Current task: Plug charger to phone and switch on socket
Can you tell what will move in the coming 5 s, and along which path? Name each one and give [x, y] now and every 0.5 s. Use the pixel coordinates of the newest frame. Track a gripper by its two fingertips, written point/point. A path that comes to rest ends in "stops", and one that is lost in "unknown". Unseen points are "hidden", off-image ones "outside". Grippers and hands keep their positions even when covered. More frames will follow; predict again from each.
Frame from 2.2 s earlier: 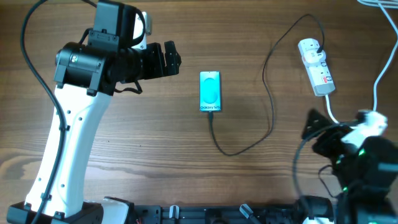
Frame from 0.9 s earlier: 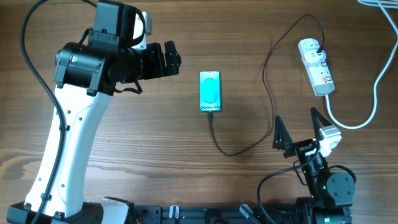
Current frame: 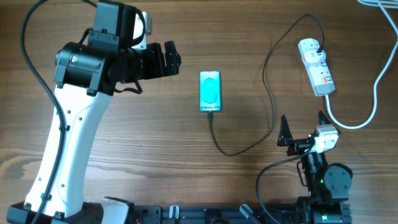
robot's left gripper: [145, 67]/[179, 61] [145, 67]/[179, 61] [145, 67]/[179, 61] [145, 67]/[179, 61] [145, 67]/[179, 61] [138, 76]/[173, 70] [125, 101]/[159, 94] [103, 129]/[134, 115] [108, 131]/[137, 121] [108, 133]/[137, 128] [104, 119]/[135, 118]

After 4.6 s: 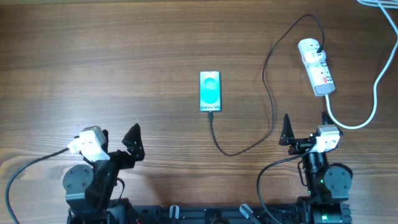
robot's left gripper: [107, 130]/[137, 125] [104, 117]/[135, 116] [101, 113]/[132, 113] [100, 116]/[132, 114] [94, 123]/[127, 117] stops

